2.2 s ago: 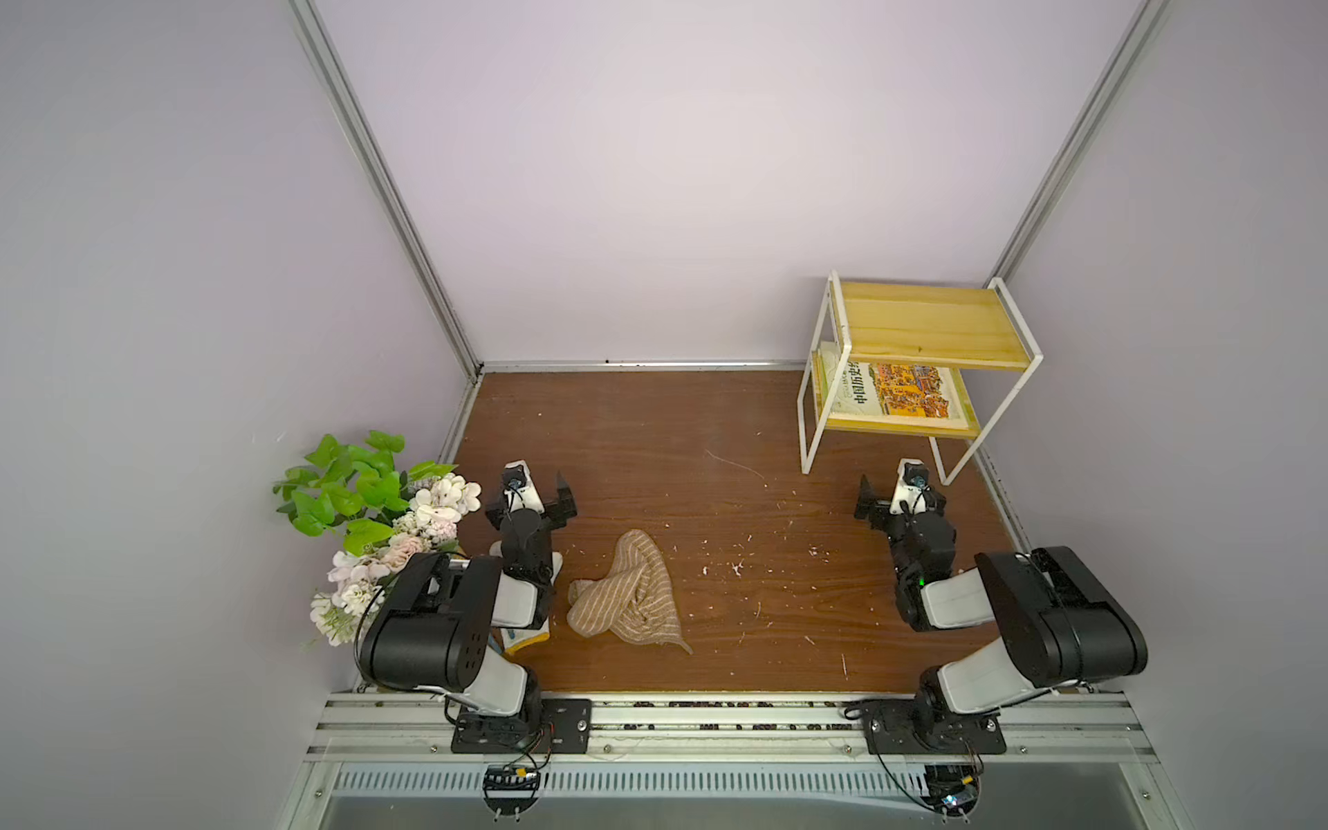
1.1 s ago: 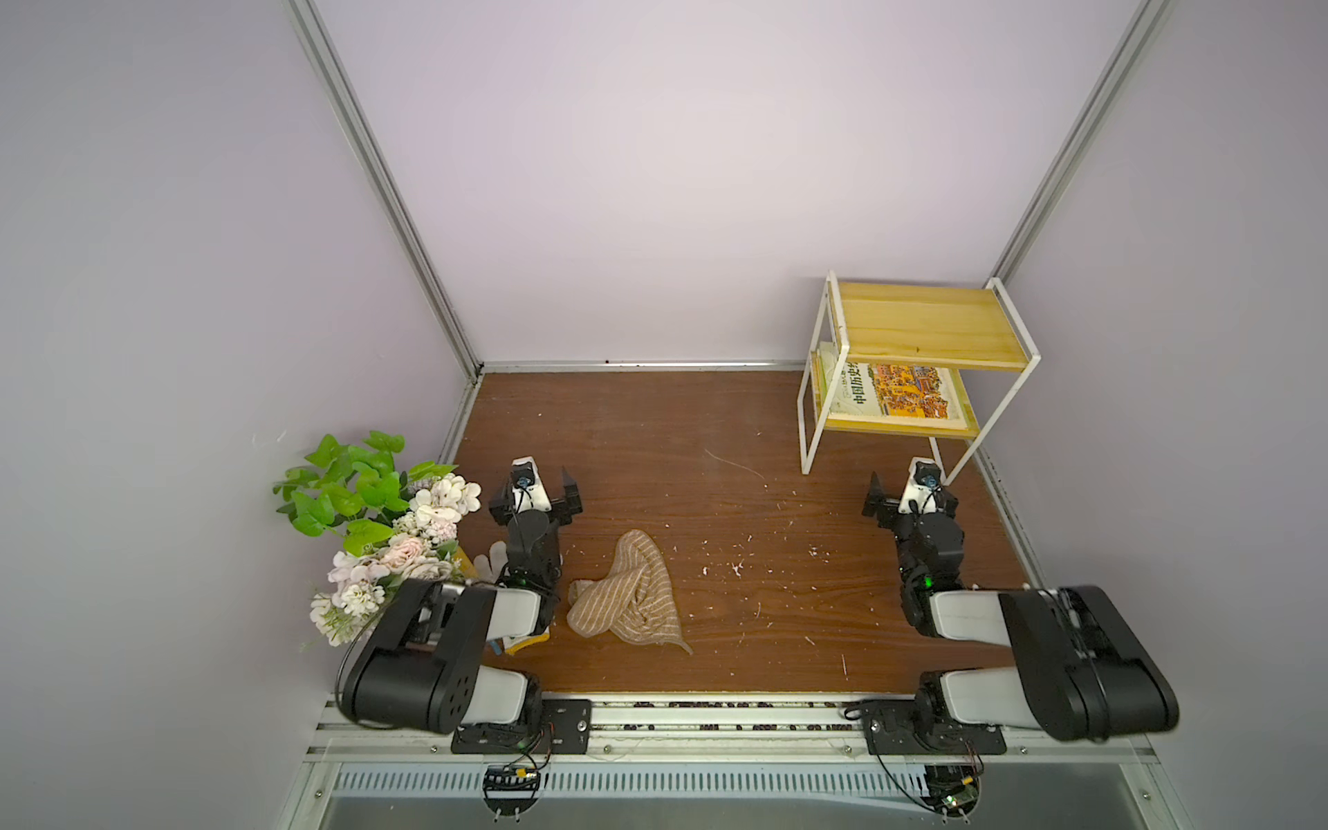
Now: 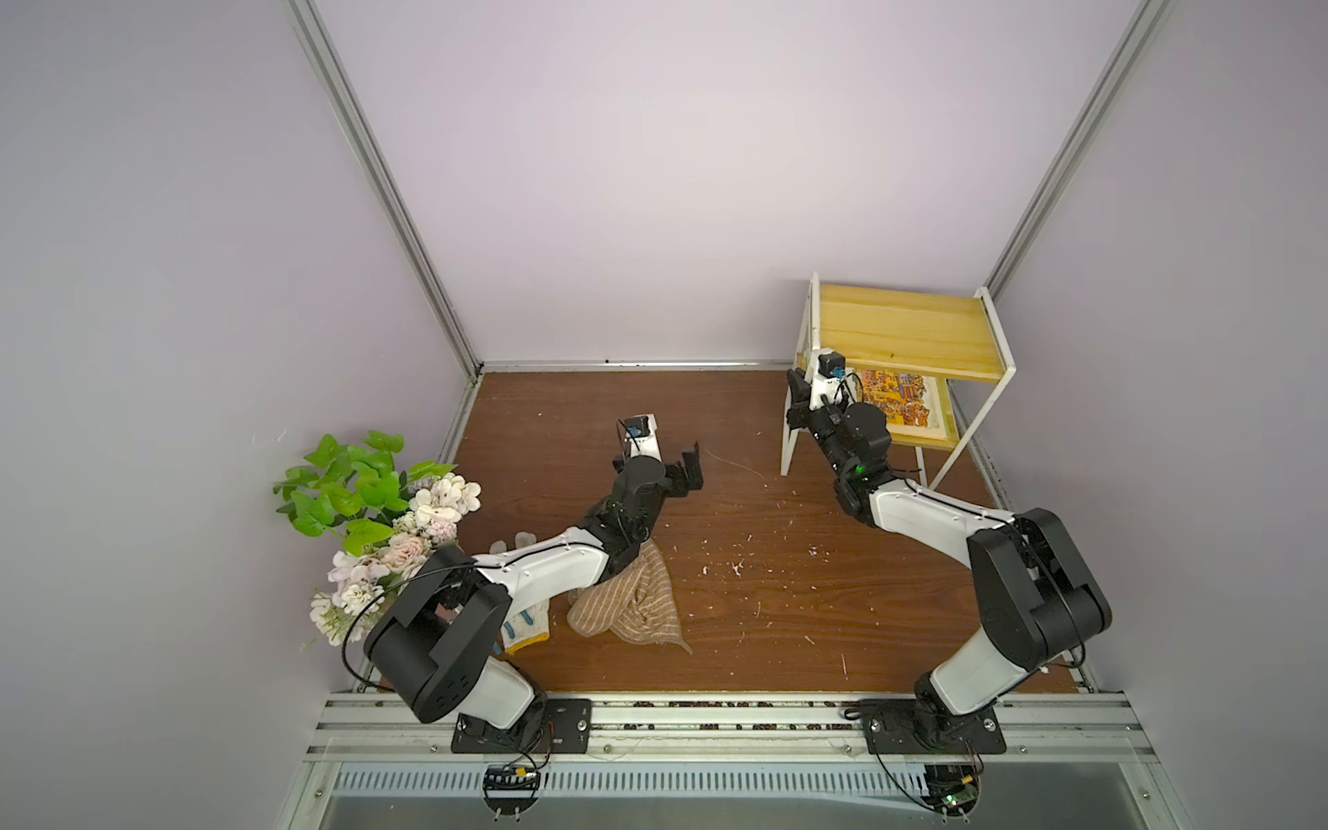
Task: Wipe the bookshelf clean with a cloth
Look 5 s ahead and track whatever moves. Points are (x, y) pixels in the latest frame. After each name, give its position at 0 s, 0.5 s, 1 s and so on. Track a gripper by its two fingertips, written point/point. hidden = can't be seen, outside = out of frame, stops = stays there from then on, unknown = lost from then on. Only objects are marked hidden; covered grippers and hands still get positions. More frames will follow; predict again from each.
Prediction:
wooden bookshelf with white frame: (890, 380) (866, 395) (872, 396) (855, 396) (769, 408) (716, 415) (715, 408) stops
book with colorful cover: (874, 396) (849, 415) (850, 419) (842, 419) (762, 434) (716, 442) (713, 435) stops
brown striped cloth: (629, 596) (629, 596) (629, 596) (629, 596) (629, 596) (629, 596) (629, 596) (628, 596) (658, 588) (756, 528) (791, 503)
robot's left gripper: (649, 447)/(697, 444) (712, 452)/(759, 465) (760, 425)/(800, 442) (776, 419)/(785, 422) (684, 430)/(688, 432) (629, 440)/(633, 441) (623, 436)/(644, 440) (589, 473)/(630, 466) (561, 493)/(605, 472) (584, 466)/(624, 458) (597, 439)/(635, 433)
robot's right gripper: (793, 366)/(798, 365) (757, 427)/(782, 413) (918, 447)/(973, 466) (930, 424)/(976, 436) (848, 427)/(853, 426) (790, 436)/(795, 434) (783, 434)/(809, 423) (692, 560)/(718, 524) (625, 582)/(631, 568) (782, 511)/(783, 510) (801, 519)/(802, 520)

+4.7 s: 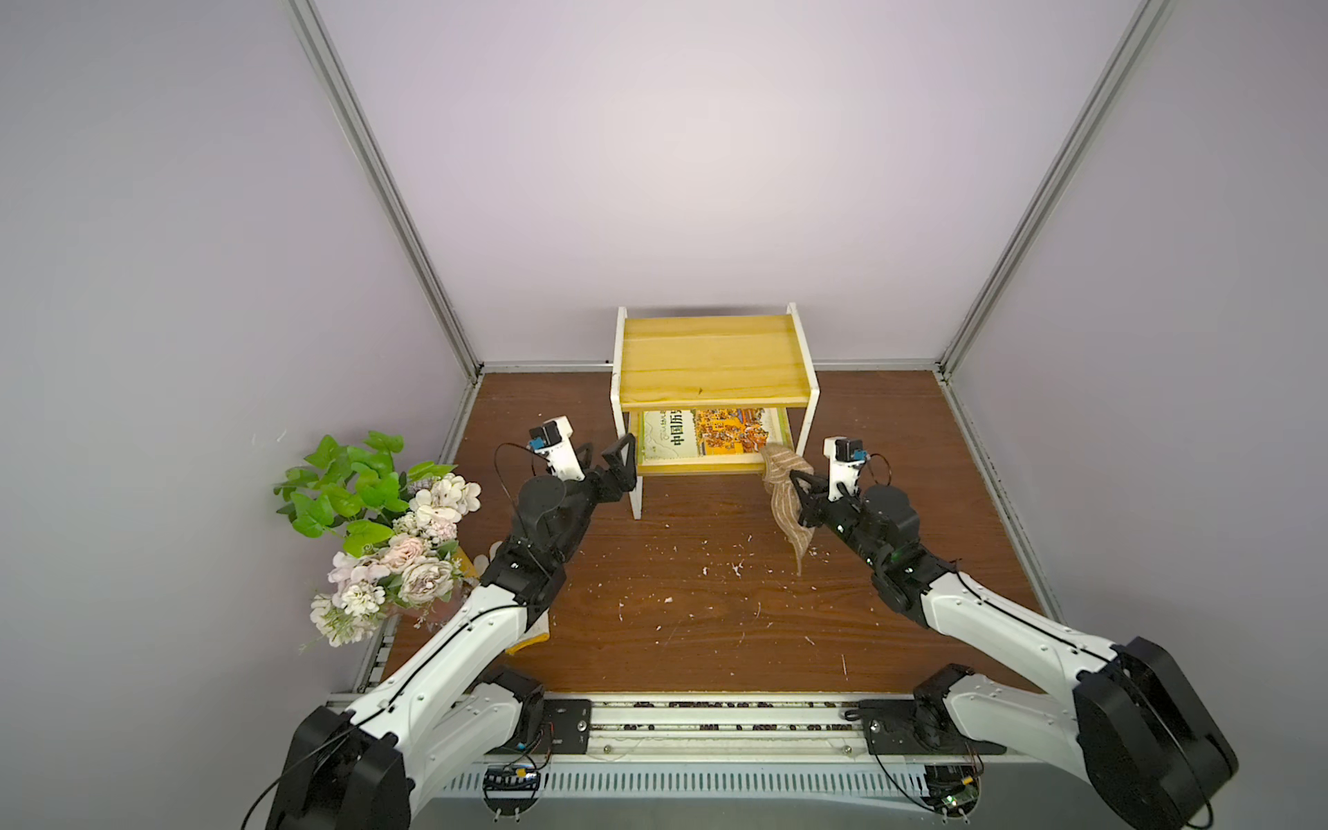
brown striped cloth: (789, 496) (793, 508) (818, 529) (809, 494) (800, 459) hidden hidden hidden (850, 460) (756, 508) (726, 507)
robot's left gripper: (594, 443)/(631, 437) (593, 440)/(633, 434) (582, 453)/(627, 445) (588, 453)/(634, 447) (595, 442)/(640, 436) (595, 441)/(640, 435) (616, 429)/(642, 426) (612, 432)/(644, 431) (626, 486)/(661, 492) (746, 494)/(773, 527) (726, 502)/(726, 502)
robot's right gripper: (797, 466)/(799, 466) (803, 473)/(805, 473) (815, 455)/(817, 456) (791, 475)/(792, 475) (779, 426)/(780, 426) (797, 459)/(798, 459) (787, 380)/(788, 380) (777, 394)/(778, 394) (854, 433)/(856, 433) (761, 490)/(761, 488) (771, 471)/(793, 448)

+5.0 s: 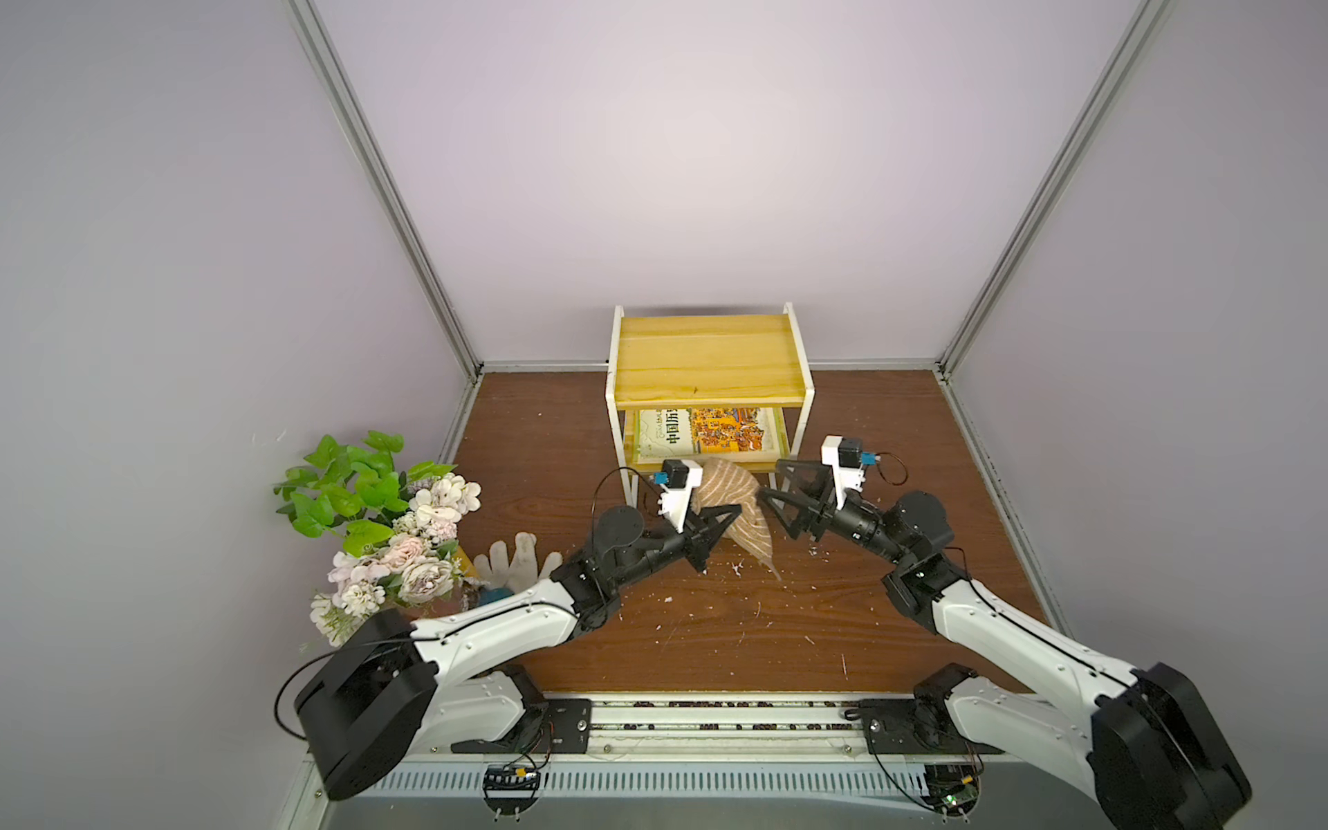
brown striped cloth: (735, 506) (616, 515) (616, 539) (601, 494) (601, 485) (614, 499) (610, 471) (598, 471) (595, 442) (596, 392) (598, 354)
robot's left gripper: (738, 505)/(738, 505) (617, 512)/(617, 512) (619, 505)/(619, 505) (604, 460)/(604, 460) (620, 460)/(620, 460) (627, 470)/(627, 470) (623, 441)/(623, 441) (621, 403)/(621, 403) (618, 383)/(618, 382) (589, 398)/(589, 398) (621, 380)/(621, 380)
robot's right gripper: (765, 480)/(781, 456) (815, 406)/(855, 400) (809, 410)/(852, 402) (801, 417)/(843, 409) (791, 423)/(829, 417) (789, 422)/(826, 415) (795, 438)/(833, 428) stops

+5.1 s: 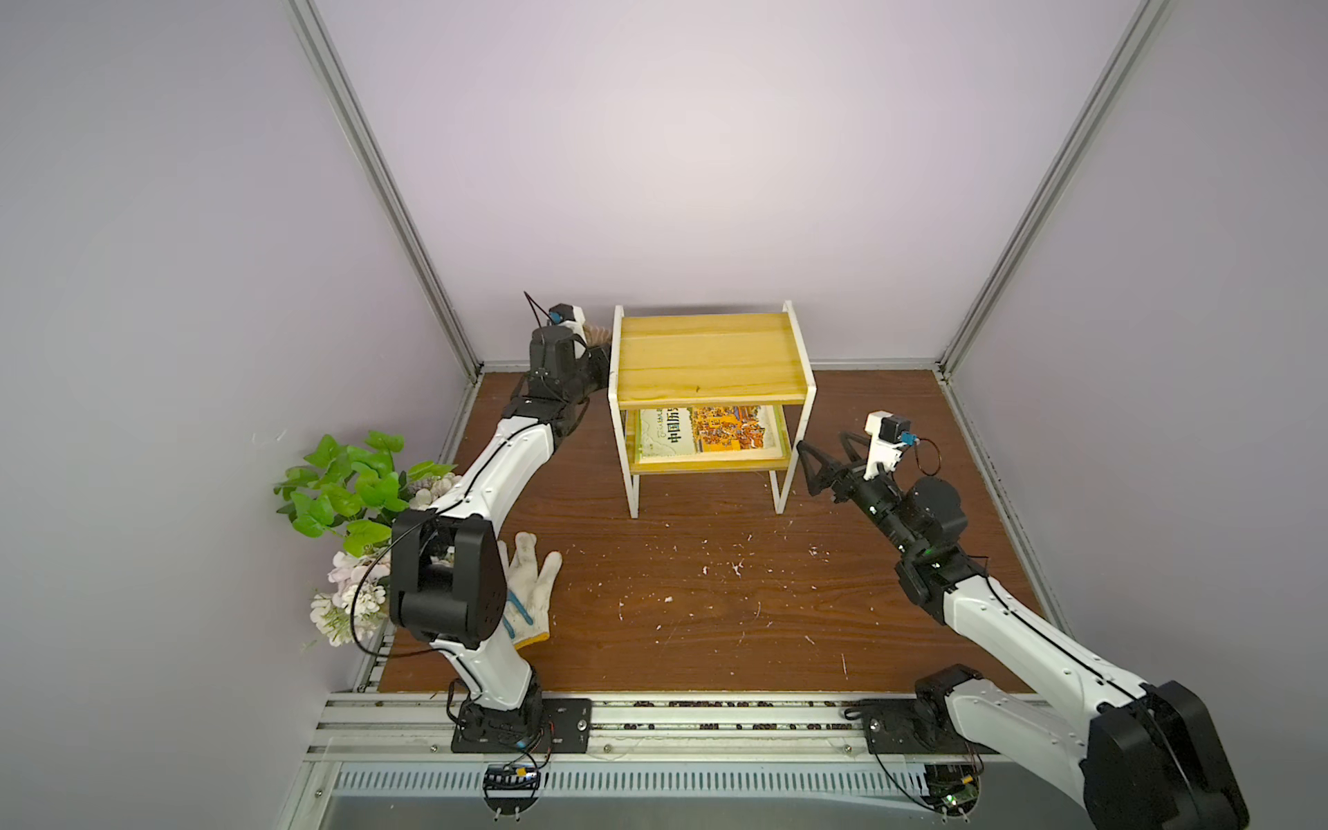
brown striped cloth: (598, 349) (589, 344) (618, 425) (620, 425) (586, 452) (579, 482) (598, 514) (616, 546) (624, 506) (630, 518) (692, 474)
robot's left gripper: (618, 352)/(618, 352) (609, 345)/(610, 345) (622, 403)/(623, 403) (614, 417)/(614, 417) (603, 449)/(603, 448) (616, 446)/(617, 446) (614, 495)/(614, 495) (617, 521)/(617, 520) (614, 423)/(614, 423) (636, 496)/(636, 496) (710, 473)/(710, 473)
robot's right gripper: (805, 435)/(843, 427) (802, 436)/(840, 428) (801, 439)/(839, 431) (798, 442)/(836, 434) (798, 438)/(836, 430) (800, 430)/(840, 421) (803, 439)/(843, 430) (804, 440)/(844, 430) (802, 440)/(842, 431) (797, 445)/(835, 433) (748, 511)/(748, 480)

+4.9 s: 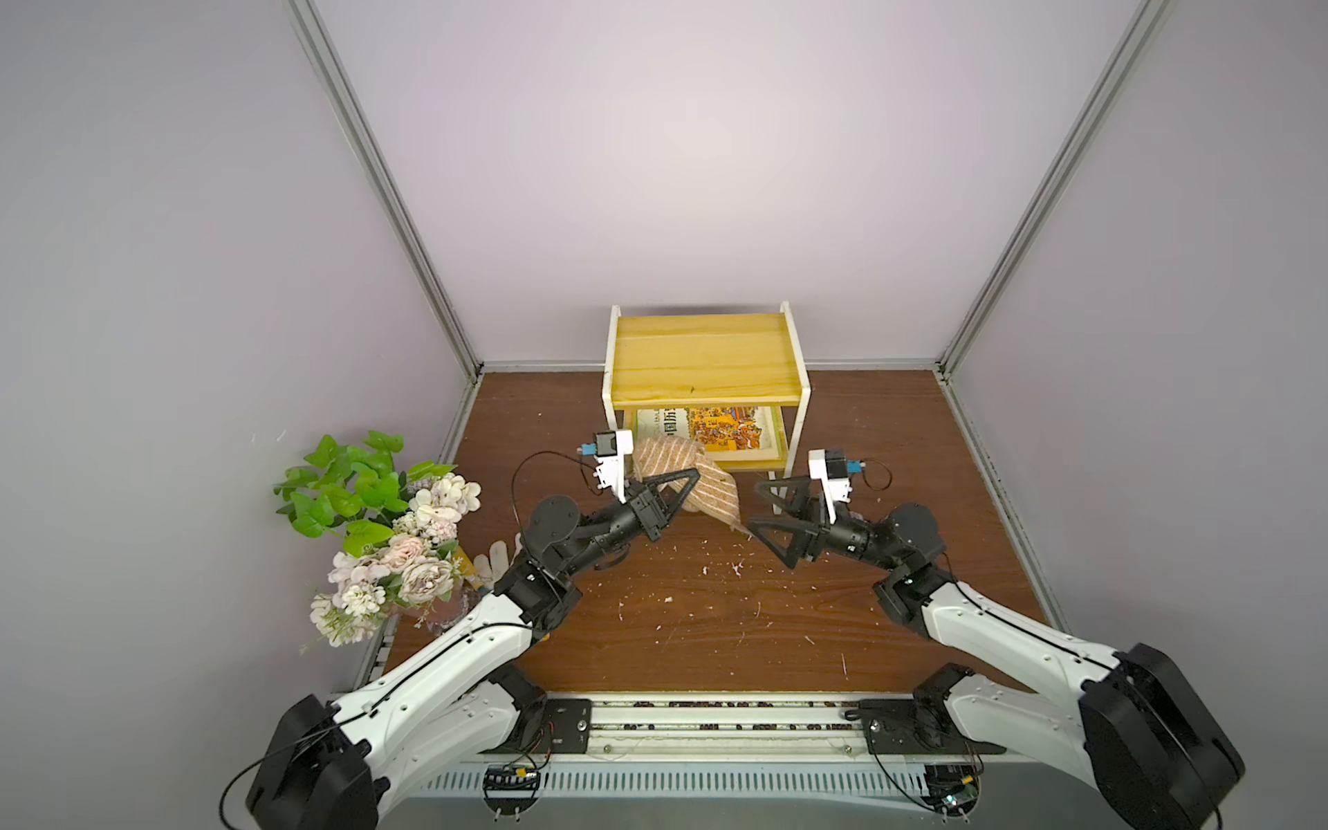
brown striped cloth: (687, 475) (714, 471) (713, 475) (670, 470) (648, 473) (735, 464) (774, 454) (805, 434) (824, 459) (798, 451) (790, 437)
robot's left gripper: (695, 471)/(695, 471) (730, 471)/(730, 471) (713, 467)/(722, 471) (567, 499)/(603, 474) (565, 505)/(600, 477) (584, 483)/(625, 462) (590, 448)/(632, 433) (595, 449)/(640, 439) (599, 450)/(640, 443) (608, 448)/(643, 444) (612, 449)/(643, 446)
robot's right gripper: (753, 510)/(759, 478) (749, 486)/(745, 466) (735, 460)/(735, 460) (667, 475)/(668, 475) (656, 479)/(656, 478) (789, 460)/(790, 460) (829, 417)/(830, 417) (849, 399)/(850, 399) (839, 400)/(839, 400) (813, 426)/(813, 426) (809, 437)/(810, 437)

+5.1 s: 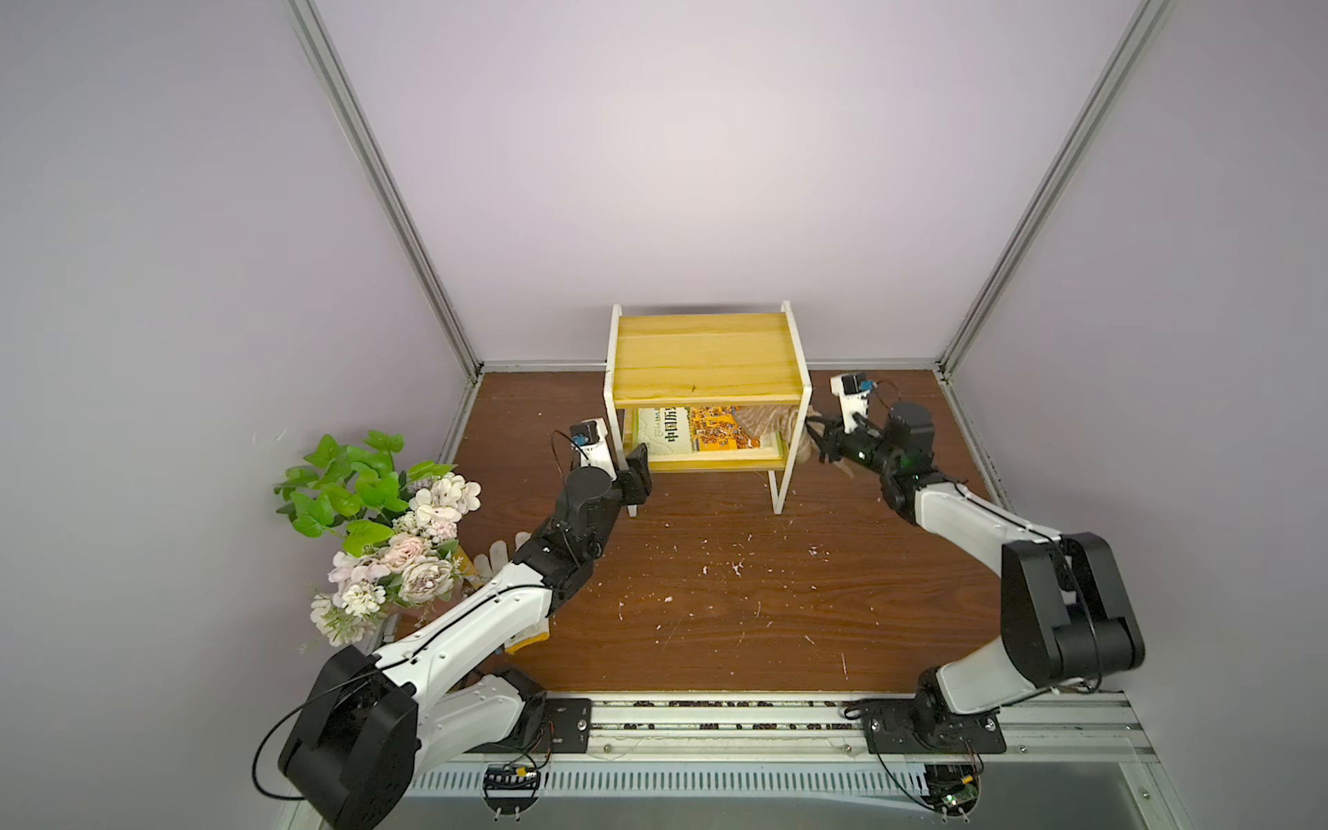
brown striped cloth: (789, 434) (801, 436) (811, 357) (809, 364) (808, 333) (837, 408) (829, 402) (813, 414) (810, 377) (786, 336) (803, 353)
robot's right gripper: (805, 411)/(806, 411) (812, 442)/(813, 442) (805, 336)/(806, 336) (809, 340)/(810, 340) (797, 310)/(797, 310) (880, 383)/(881, 383) (845, 390)/(846, 390) (846, 376)/(847, 376) (833, 346)/(834, 346) (794, 315)/(795, 314) (810, 334)/(811, 333)

